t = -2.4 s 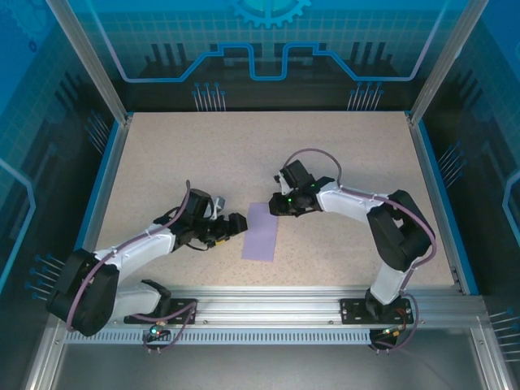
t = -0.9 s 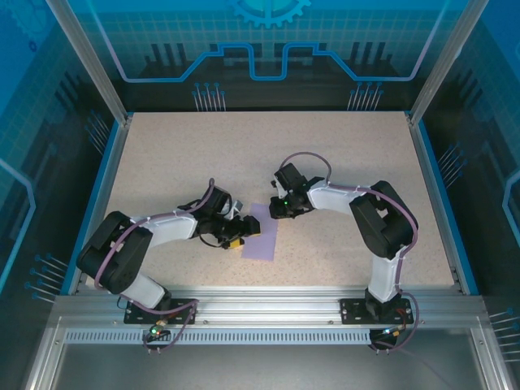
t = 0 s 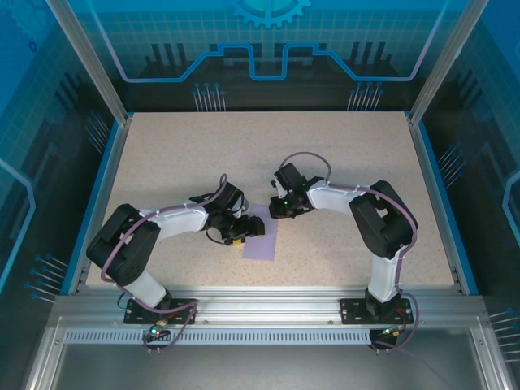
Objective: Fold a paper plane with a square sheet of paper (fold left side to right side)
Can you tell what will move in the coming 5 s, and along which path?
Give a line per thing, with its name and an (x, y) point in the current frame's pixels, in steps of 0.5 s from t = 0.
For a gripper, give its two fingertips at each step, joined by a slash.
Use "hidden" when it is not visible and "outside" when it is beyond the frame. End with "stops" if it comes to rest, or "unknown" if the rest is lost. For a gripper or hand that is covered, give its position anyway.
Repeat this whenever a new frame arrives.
robot's left gripper: (245, 241)/(262, 235) (242, 240)/(260, 235) (244, 241)/(259, 237) (248, 241)/(262, 238) (254, 237)/(259, 235) (256, 235)/(257, 235) (256, 236)/(257, 235) (256, 236)/(257, 235) (256, 236)/(257, 235) (251, 238)/(259, 235) (239, 228)/(247, 224)
robot's right gripper: (273, 214)/(277, 213) (272, 212)/(275, 212) (272, 212)/(275, 212) (272, 212)/(275, 212) (268, 211)/(276, 210) (275, 214)/(289, 208) (266, 255)/(285, 234) (254, 267)/(270, 243) (256, 251)/(263, 242) (258, 247)/(258, 247) (258, 247)/(258, 247)

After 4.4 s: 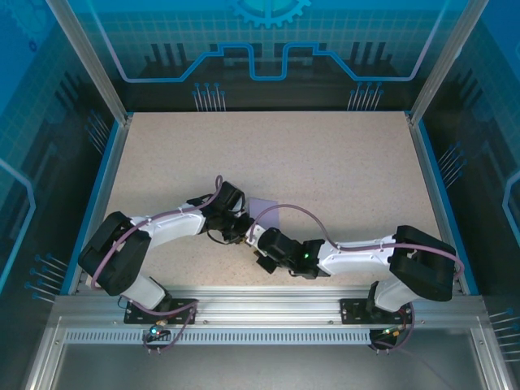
robot's left gripper: (253, 238)/(258, 235) (238, 230)/(248, 225) (260, 215)/(263, 215) (270, 221)/(271, 221) stops
robot's right gripper: (259, 247)/(259, 247) (258, 247)/(258, 247) (258, 249)/(258, 249) (259, 248)/(259, 248) (270, 239)/(270, 239) (275, 232)/(275, 232) (276, 233)/(276, 233) (276, 233)/(276, 233) (275, 233)/(275, 233) (277, 236)/(277, 236) (277, 237)/(277, 237)

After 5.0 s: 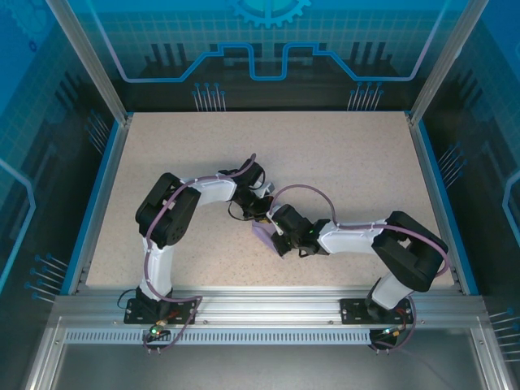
robot's left gripper: (273, 222)/(274, 222) (273, 222)/(274, 222) (273, 222)/(274, 222) (273, 222)/(274, 222) (274, 222)/(274, 222) (274, 222)/(274, 222) (274, 222)/(276, 222) (273, 220)/(278, 219) (262, 209)/(268, 208) (248, 221)/(254, 220) (253, 225)/(261, 223)

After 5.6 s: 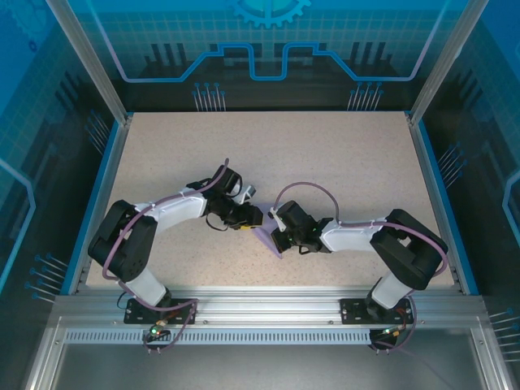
robot's left gripper: (255, 226)/(262, 225) (260, 233)/(266, 232) (261, 235)/(266, 234) (260, 237)/(264, 237) stops
robot's right gripper: (275, 235)/(275, 235) (275, 236)/(275, 236) (275, 236)/(275, 236) (275, 236)/(275, 236) (276, 233)/(280, 231) (273, 234)/(274, 234) (272, 247)/(272, 247) (274, 252)/(274, 252) (274, 255)/(274, 255) (276, 255)/(276, 255) (279, 256)/(279, 256)

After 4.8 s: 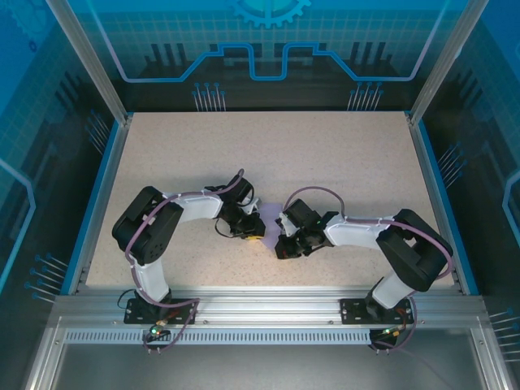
robot's left gripper: (259, 238)/(263, 238) (259, 238)/(263, 238) (260, 238)/(265, 237) (267, 240)/(271, 240) (272, 252)/(275, 253) (272, 252)/(274, 252) (271, 249)/(272, 249) (263, 242)/(264, 242) (256, 236)/(257, 236) (241, 224)/(245, 224) (235, 233)/(247, 229)
robot's right gripper: (278, 255)/(278, 255) (280, 257)/(280, 257) (281, 257)/(281, 257) (281, 258)/(281, 258) (281, 257)/(281, 257) (281, 258)/(281, 258) (281, 258)/(281, 258) (281, 257)/(281, 257) (281, 257)/(281, 257) (281, 256)/(282, 256) (279, 239)/(289, 236)

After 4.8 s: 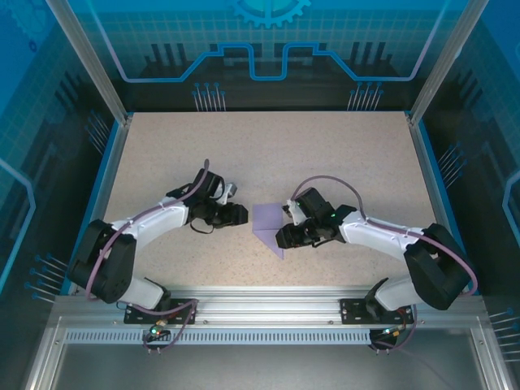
robot's left gripper: (236, 222)/(247, 221) (241, 236)/(253, 231) (251, 236)/(263, 231) (262, 229)/(270, 226) (266, 222)/(271, 220) (267, 221)/(271, 219) (260, 221)/(269, 217) (244, 215)/(254, 210) (255, 233)/(262, 229) (264, 230)/(273, 226) (264, 231)/(274, 227)
robot's right gripper: (279, 243)/(287, 241) (275, 235)/(281, 233) (280, 230)/(280, 230) (283, 231)/(289, 229) (279, 247)/(290, 240) (274, 246)/(283, 240) (278, 246)/(279, 245) stops

